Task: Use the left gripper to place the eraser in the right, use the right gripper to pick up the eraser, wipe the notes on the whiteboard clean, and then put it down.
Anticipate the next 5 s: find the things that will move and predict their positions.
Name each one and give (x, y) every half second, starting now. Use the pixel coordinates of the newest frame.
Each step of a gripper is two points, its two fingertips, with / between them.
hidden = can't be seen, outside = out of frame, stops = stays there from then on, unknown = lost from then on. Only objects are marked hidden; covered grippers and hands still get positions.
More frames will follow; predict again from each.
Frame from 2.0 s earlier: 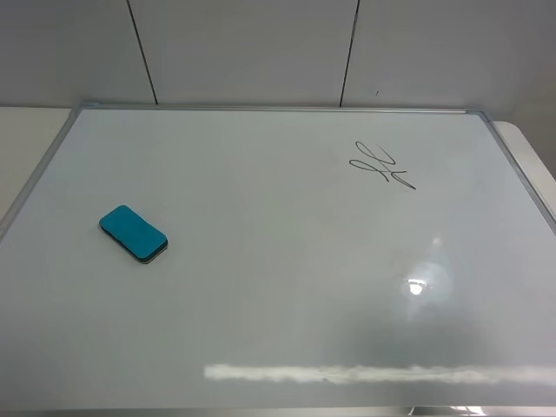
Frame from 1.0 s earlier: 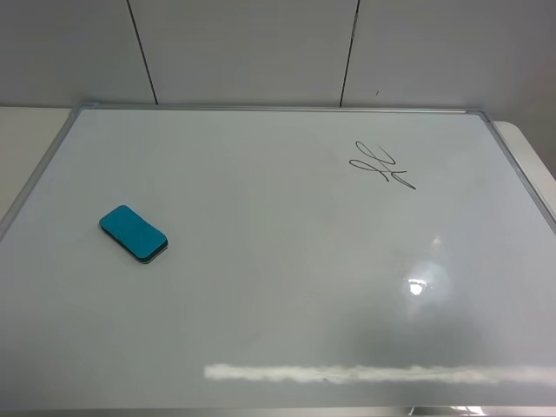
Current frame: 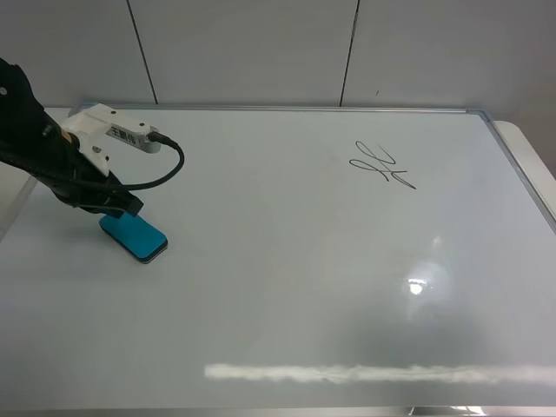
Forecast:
teal whiteboard eraser: (133, 234) (133, 234) (205, 237) (343, 237) (395, 235) (388, 235) stops
left gripper: (116, 217)/(139, 207) (113, 236)/(143, 222) (165, 252)/(215, 229) (323, 247)/(358, 228) (367, 228)/(416, 229) (357, 200)/(416, 213) (338, 178)/(404, 209) (260, 111)/(327, 147) outside outside outside

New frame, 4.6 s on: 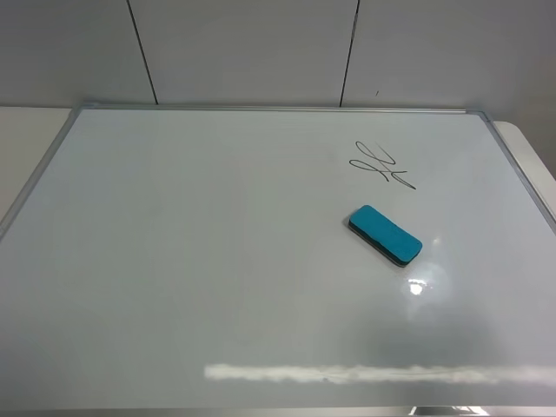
right gripper: outside outside outside outside outside outside outside (500, 222)/(492, 208) (407, 242)/(404, 224) (373, 249)/(384, 220) (365, 248)/(383, 219)

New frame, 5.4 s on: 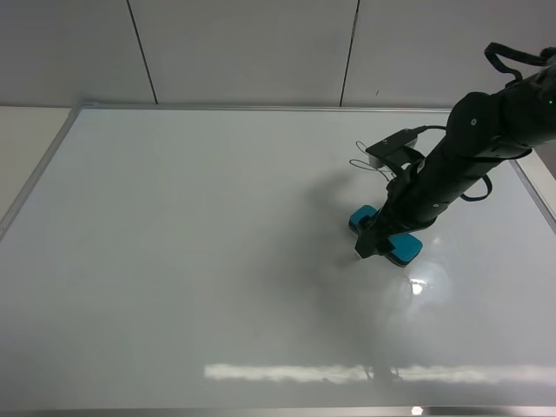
teal whiteboard eraser: (385, 235) (385, 235) (380, 231) (367, 194) (355, 167) (377, 167) (412, 164) (384, 183) (423, 191) (386, 178) (337, 157)
right gripper: (361, 257)/(390, 222) (368, 249)/(391, 226) (368, 240)/(390, 222) (355, 199)/(379, 188) (343, 169)/(370, 163) (365, 170)/(392, 162) (399, 167)/(426, 159) (370, 188)/(396, 177) (410, 193)/(437, 186) (373, 180)/(401, 173) (325, 158)/(352, 152)

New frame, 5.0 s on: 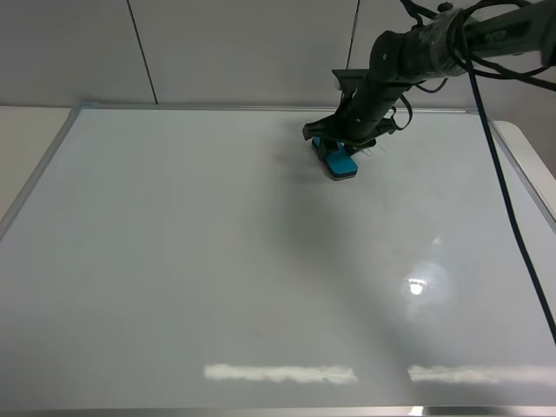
teal whiteboard eraser: (334, 157) (364, 151) (394, 147) (338, 154) (373, 158) (478, 218) (483, 229) (484, 237) (485, 246) stops
right gripper: (322, 158)/(350, 153) (352, 153)/(379, 146) (381, 149)/(409, 143) (326, 157)/(353, 149) (359, 160)/(389, 153) (459, 218)/(494, 213) (460, 225)/(498, 217) (457, 229)/(496, 219) (454, 233)/(495, 221) outside outside

